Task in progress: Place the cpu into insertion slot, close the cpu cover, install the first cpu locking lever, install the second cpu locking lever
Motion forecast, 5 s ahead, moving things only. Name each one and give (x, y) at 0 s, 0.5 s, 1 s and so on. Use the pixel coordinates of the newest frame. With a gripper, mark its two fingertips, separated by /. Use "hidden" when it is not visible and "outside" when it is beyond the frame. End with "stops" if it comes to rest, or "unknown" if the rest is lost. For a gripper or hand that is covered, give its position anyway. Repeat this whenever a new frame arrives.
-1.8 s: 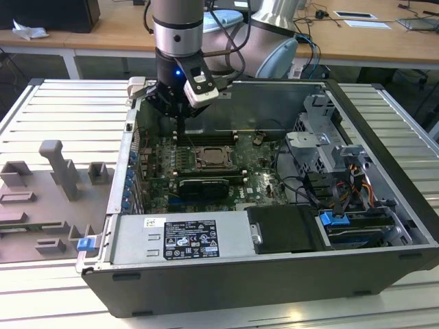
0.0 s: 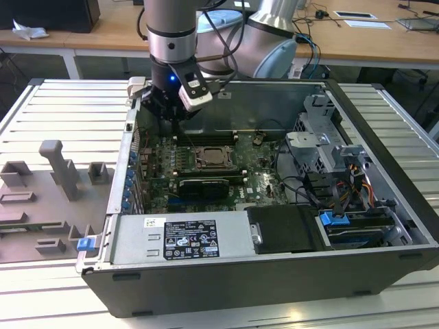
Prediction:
metal cpu locking lever: (189, 139) (195, 140) (201, 140) (207, 140) stops
gripper: (176, 134)/(176, 134) (176, 132)/(176, 132) (178, 132)/(178, 132) (183, 132)/(182, 132) (190, 133)/(190, 133) (195, 132)/(195, 132) (198, 133)/(198, 133) (201, 133)/(201, 133) (207, 138)/(207, 138) (211, 138)/(211, 138) (214, 138)/(214, 138)

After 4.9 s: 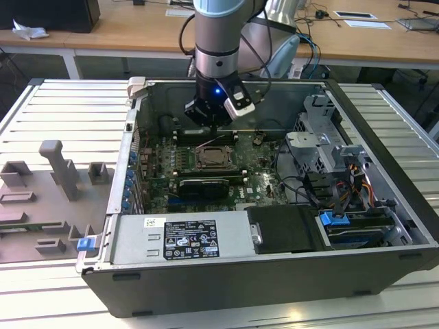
gripper: (213, 138)/(213, 138) (216, 139)/(215, 139) (218, 141)/(217, 141) (218, 143)/(218, 143) (219, 144)/(218, 144) (219, 145)/(219, 145) (219, 145)/(219, 145) (219, 144)/(219, 144) (219, 144)/(219, 144) stops

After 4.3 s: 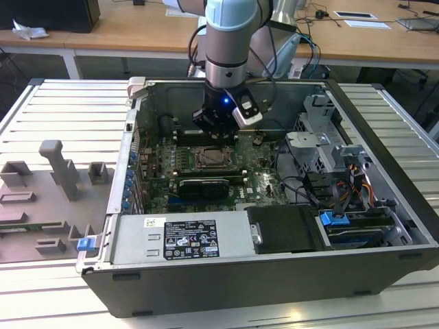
gripper: (219, 146)/(219, 146) (220, 148)/(219, 148) (219, 147)/(219, 147) (220, 143)/(220, 143) (220, 143)/(220, 143) (220, 144)/(220, 144) (220, 145)/(220, 145) (220, 146)/(220, 146) (220, 146)/(220, 146) (221, 144)/(220, 144) (222, 135)/(222, 135)

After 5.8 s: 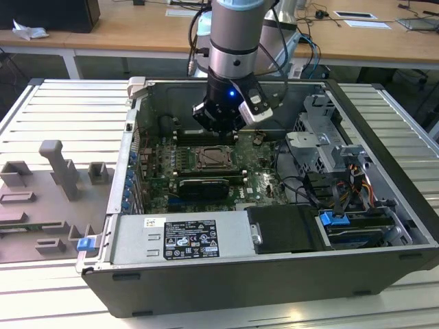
gripper: (221, 145)/(221, 145) (222, 151)/(221, 151) (222, 158)/(222, 158) (222, 160)/(222, 160) (223, 162)/(222, 162) (223, 162)/(222, 162) (223, 163)/(222, 163) (214, 162)/(214, 162) (210, 163)/(210, 163) (208, 166)/(207, 166) (205, 168)/(204, 168)

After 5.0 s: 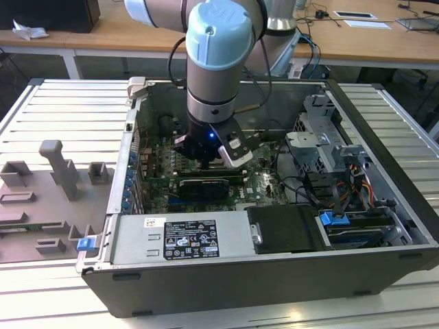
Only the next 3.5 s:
gripper: (205, 168)/(204, 168) (201, 170)/(200, 170) (197, 170)/(197, 170) stops

